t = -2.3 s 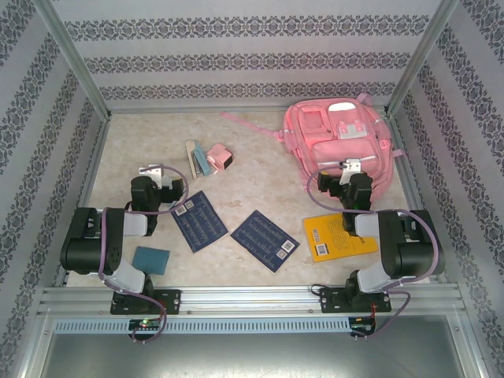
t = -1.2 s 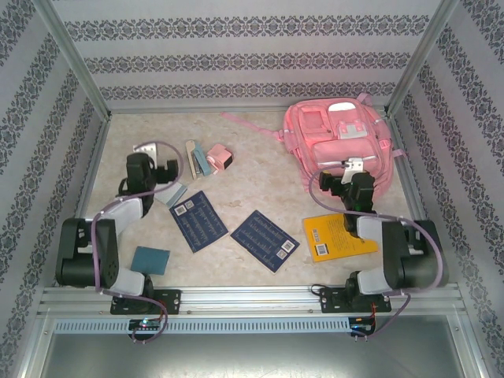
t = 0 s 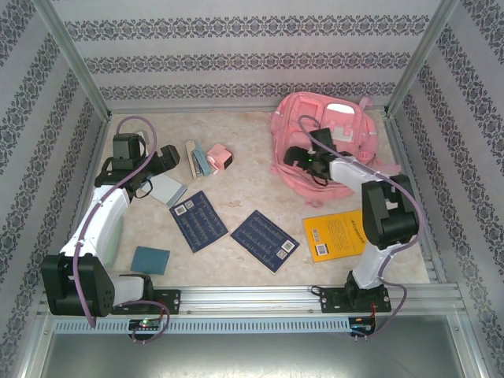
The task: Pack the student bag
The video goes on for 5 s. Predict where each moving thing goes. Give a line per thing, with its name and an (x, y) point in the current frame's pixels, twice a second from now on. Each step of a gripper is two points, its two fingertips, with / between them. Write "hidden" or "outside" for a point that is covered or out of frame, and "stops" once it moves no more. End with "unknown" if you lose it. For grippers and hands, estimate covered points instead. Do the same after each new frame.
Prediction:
pink backpack: (324, 146) (309, 150) (294, 154) (291, 154) (295, 152) (293, 145) stops
robot's left gripper: (149, 165)/(174, 154) (168, 168)/(194, 160) (194, 170)/(218, 165) (231, 202)/(252, 196) (251, 196)/(258, 193) (239, 174)/(240, 174) (239, 176)/(239, 176) (239, 177)/(239, 177) (239, 177)/(239, 177) (240, 178)/(240, 177) (243, 179)/(244, 179)
robot's right gripper: (290, 159)/(312, 168) (234, 162)/(257, 166) (276, 148)/(302, 154) (306, 181)/(330, 183) (311, 194)/(328, 194) (307, 196)/(319, 196) (308, 190)/(319, 192) (303, 190)/(314, 192) (305, 194)/(308, 194) (298, 194)/(298, 194) (266, 189)/(266, 189)

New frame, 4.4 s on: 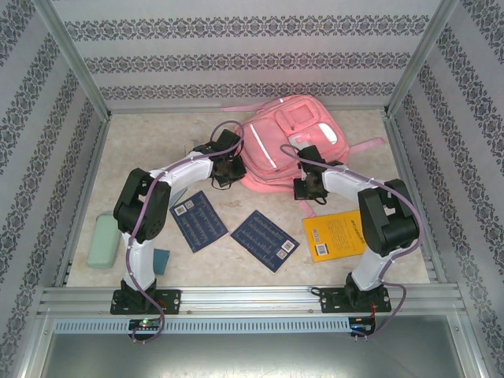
pink backpack: (293, 145) (293, 145) (291, 146) (288, 146) (286, 146) (284, 146) stops
robot's left gripper: (240, 177)/(240, 177) (243, 179)/(243, 179) (241, 182)/(246, 179) (228, 190)/(237, 186) (237, 194)/(246, 193) (253, 188)/(260, 189) (253, 189)/(259, 190) (252, 191)/(260, 193) (251, 191)/(258, 193) (248, 190)/(253, 193) (249, 191)/(250, 192)
robot's right gripper: (303, 194)/(303, 194) (270, 187)/(270, 187) (260, 191)/(260, 191) (251, 192)/(254, 192) (263, 186)/(274, 186) (296, 187)/(307, 190) (299, 194)/(310, 197) stops

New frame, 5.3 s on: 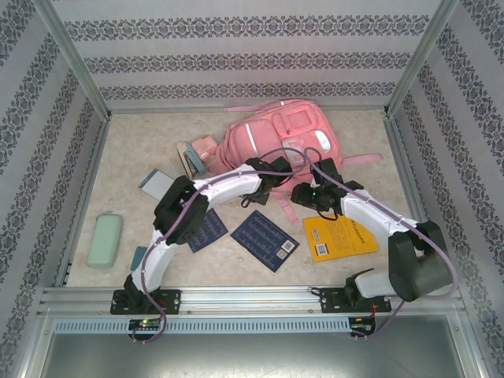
pink backpack: (281, 146) (285, 148) (287, 149) (294, 150) (301, 150) (308, 149) (313, 149) (318, 149) (320, 147) (324, 148) (324, 152)
robot's left gripper: (246, 194)/(247, 194) (252, 197)/(253, 197) (254, 197)/(255, 198) (247, 186)/(248, 186) (240, 173)/(241, 173) (257, 185)/(257, 186) (264, 193)/(264, 193) (263, 194)/(264, 194) (261, 186)/(262, 186) (270, 175)/(270, 175) (251, 179)/(251, 179)
robot's right gripper: (296, 197)/(307, 200) (279, 188)/(288, 196) (281, 191)/(281, 192) (298, 188)/(298, 188) (320, 189)/(320, 189) (334, 176)/(341, 185) (306, 188)/(316, 201) (281, 194)/(289, 208) (292, 198)/(292, 198) (309, 194)/(309, 194) (315, 205)/(316, 205)

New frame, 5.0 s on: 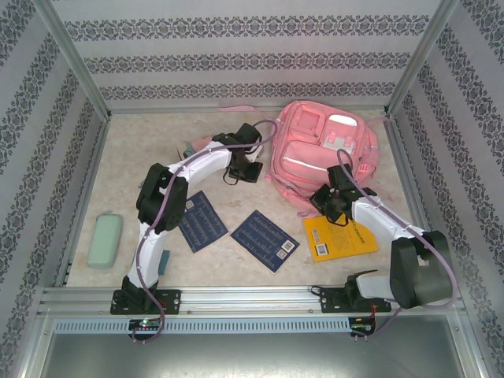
robot's left gripper: (253, 180)/(254, 180) (269, 197)/(280, 197) (279, 190)/(288, 190) (285, 192)/(293, 192) (284, 195)/(292, 195) (286, 194)/(289, 194) (286, 194)/(290, 193) (289, 192)/(294, 191) (290, 191)/(294, 190) (289, 192)/(290, 192) (275, 187)/(275, 187)

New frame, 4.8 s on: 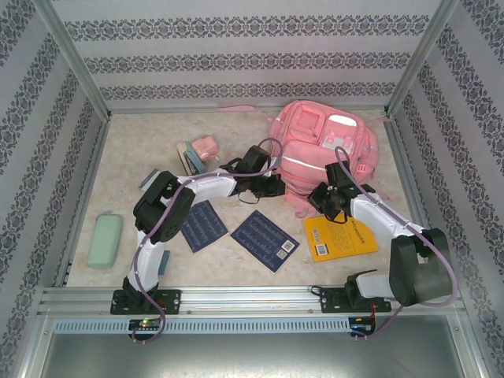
pink backpack: (324, 153) (326, 151) (322, 149) (316, 148) (316, 149) (316, 149) (316, 149) (316, 150) (315, 150) (314, 150) (310, 150)
robot's left gripper: (284, 192)/(284, 192) (267, 181)/(268, 181) (270, 179)/(271, 179) (281, 189)/(282, 190) (281, 190)/(282, 190) (279, 191)/(279, 191) (278, 173)/(278, 173) (261, 165)/(262, 165) (258, 158)/(259, 159) (240, 147)/(257, 148) (236, 156)/(253, 156)
robot's right gripper: (312, 203)/(313, 203) (315, 201)/(315, 201) (326, 195)/(326, 196) (332, 183)/(344, 194) (303, 189)/(311, 201) (303, 187)/(304, 188) (307, 181)/(307, 181) (310, 187)/(310, 187) (307, 188)/(307, 188) (303, 171)/(319, 181) (322, 187)/(337, 193)

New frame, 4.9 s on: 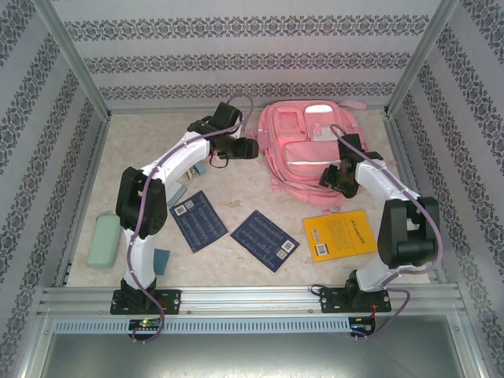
pink backpack: (313, 150) (298, 147) (289, 146) stops
robot's left gripper: (236, 153)/(254, 153) (237, 156)/(254, 154) (222, 165)/(240, 163) (203, 178)/(221, 173) (200, 186)/(218, 181) (202, 188)/(219, 183) (197, 193)/(215, 187) (173, 220)/(191, 210) (178, 234)/(191, 223) (180, 235)/(192, 224) (183, 231)/(193, 221)
robot's right gripper: (326, 184)/(341, 190) (278, 188)/(292, 190) (257, 178)/(272, 178) (271, 173)/(286, 166) (279, 171)/(280, 170) (252, 180)/(252, 180) (256, 165)/(262, 167) (232, 187)/(242, 185) (219, 215)/(227, 213) (219, 215)/(222, 215) (218, 216)/(220, 216)

